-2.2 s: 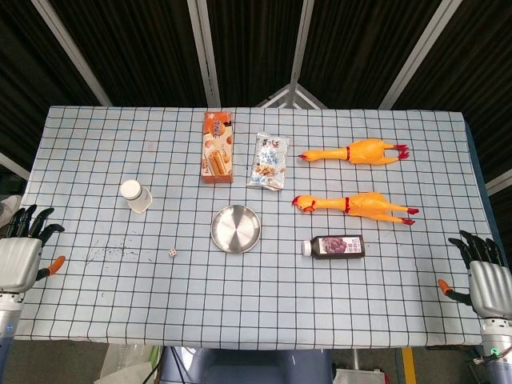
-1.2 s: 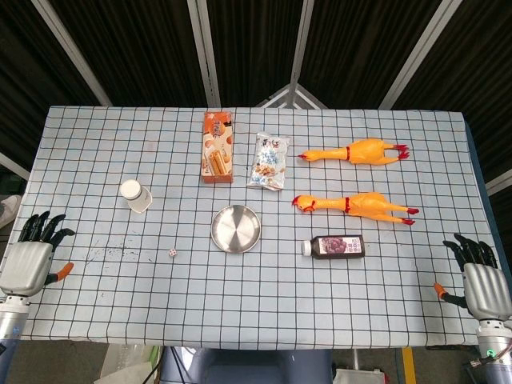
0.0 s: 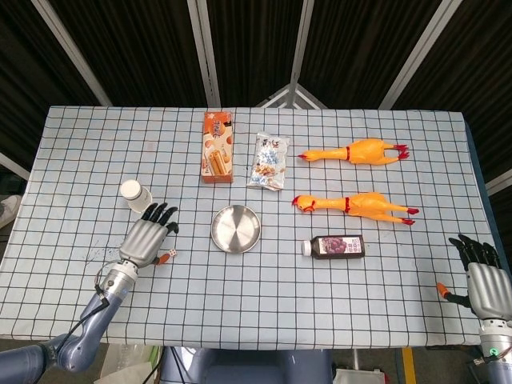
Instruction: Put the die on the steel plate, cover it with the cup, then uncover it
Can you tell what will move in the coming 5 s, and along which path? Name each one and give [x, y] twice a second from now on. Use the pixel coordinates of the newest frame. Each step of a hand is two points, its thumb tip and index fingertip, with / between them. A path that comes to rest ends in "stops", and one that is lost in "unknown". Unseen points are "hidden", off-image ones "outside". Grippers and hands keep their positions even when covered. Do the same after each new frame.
small white die: [173, 253] [173, 253] [173, 253] [173, 253] [175, 252] [186, 246] [214, 239] [237, 230] [239, 220] stops
left robot hand: [169, 254]/[176, 232] [168, 259]/[174, 241] [171, 259]/[177, 245] [172, 258]/[176, 247] [175, 258]/[178, 248] [186, 252]/[188, 243] [214, 244]/[217, 235] [235, 236]/[240, 222] [225, 229]/[236, 195] [159, 220]/[163, 183] [86, 222]/[83, 176]

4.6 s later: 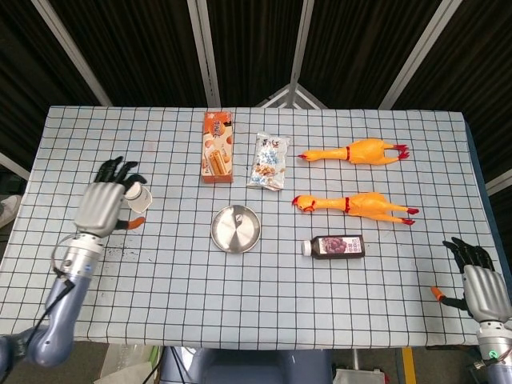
left robot hand: [144, 218]/[146, 182] [71, 222]/[67, 175] [94, 214]/[90, 164] [122, 206]/[120, 167] [126, 204]/[124, 171] [133, 202]/[132, 173] [136, 206]/[136, 177] [127, 208]/[125, 179] [123, 202]/[121, 173] [125, 201]/[124, 171] [133, 202]/[133, 174]
right robot hand: [432, 288]/[443, 242] [433, 289]/[445, 243] [434, 289]/[445, 244] [435, 290]/[446, 245] [434, 290]/[444, 246] [432, 291]/[442, 247] [431, 292]/[440, 248] [432, 292]/[440, 250] stops

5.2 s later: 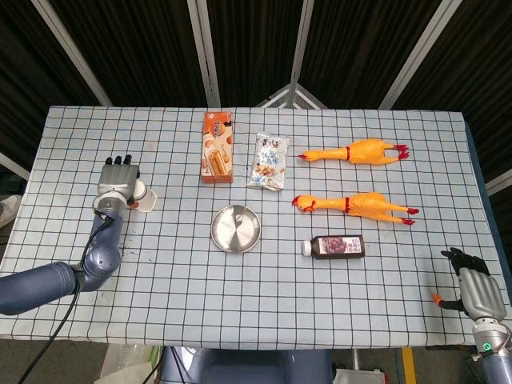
white paper cup: [142, 196] [142, 196] [142, 196] [143, 197] [152, 195] [184, 196] [219, 213] [229, 219] [236, 217] stops
left robot hand: [138, 203]/[138, 176] [138, 205]/[139, 178] [139, 205]/[141, 179] [141, 201]/[142, 180] [148, 199]/[151, 178] [177, 202]/[180, 178] [213, 219]/[218, 196] [226, 225]/[230, 203] [236, 226]/[242, 204] [240, 225]/[245, 203] [237, 225]/[244, 199]
right robot hand: [433, 294]/[442, 253] [434, 294]/[442, 252] [434, 294]/[443, 252] [436, 295]/[445, 254] [436, 296]/[445, 255] [434, 295]/[443, 254] [437, 294]/[447, 253] [441, 294]/[452, 254] stops

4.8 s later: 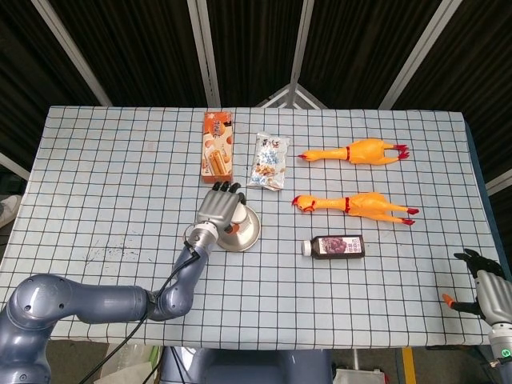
white paper cup: [237, 218] [236, 216] [237, 214] [239, 212] [239, 211] [242, 211] [248, 210] [248, 212] [248, 215] [244, 214] [243, 212]
left robot hand: [238, 226]/[244, 203] [235, 223]/[244, 192] [236, 220]/[244, 194] [238, 218]/[244, 197] [239, 217]/[245, 197] [241, 217]/[248, 197] [245, 217]/[253, 196] [248, 219]/[255, 198] [250, 224]/[256, 203] [246, 222]/[251, 202] [243, 219]/[249, 198]

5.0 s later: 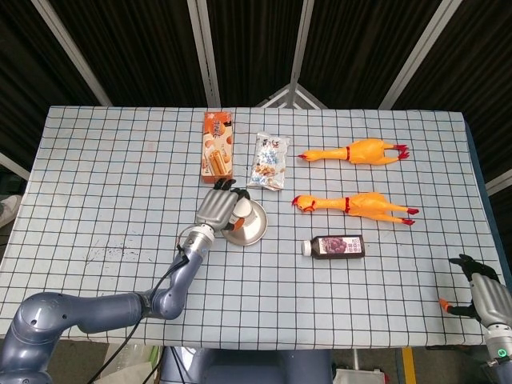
white paper cup: [243, 212] [250, 226] [244, 216] [247, 219] [252, 229] [253, 232] [250, 224] [258, 224] [166, 202] [164, 198] [174, 197]
round steel plate: [243, 222] [248, 230] [248, 230] [248, 230] [251, 235] [253, 240] stops
left robot hand: [243, 219]/[249, 198] [254, 236]/[261, 215] [246, 224]/[250, 205] [250, 228]/[255, 209] [257, 240]/[263, 221] [258, 243]/[265, 224] [254, 232]/[261, 214] [260, 234]/[266, 214] [170, 212]/[174, 193] [168, 206]/[170, 188] [179, 203]/[182, 186]

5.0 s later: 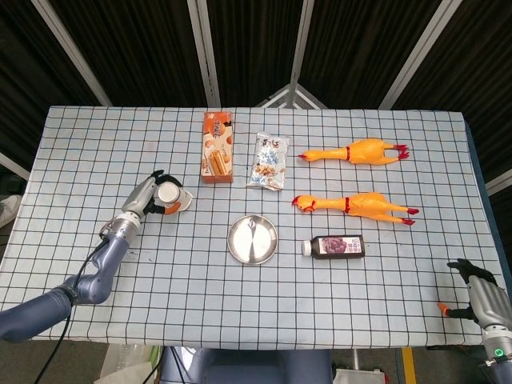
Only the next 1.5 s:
left robot hand: [179, 203]/[182, 186] [184, 212]/[185, 190] [179, 205]/[179, 170] [175, 199]/[175, 154]

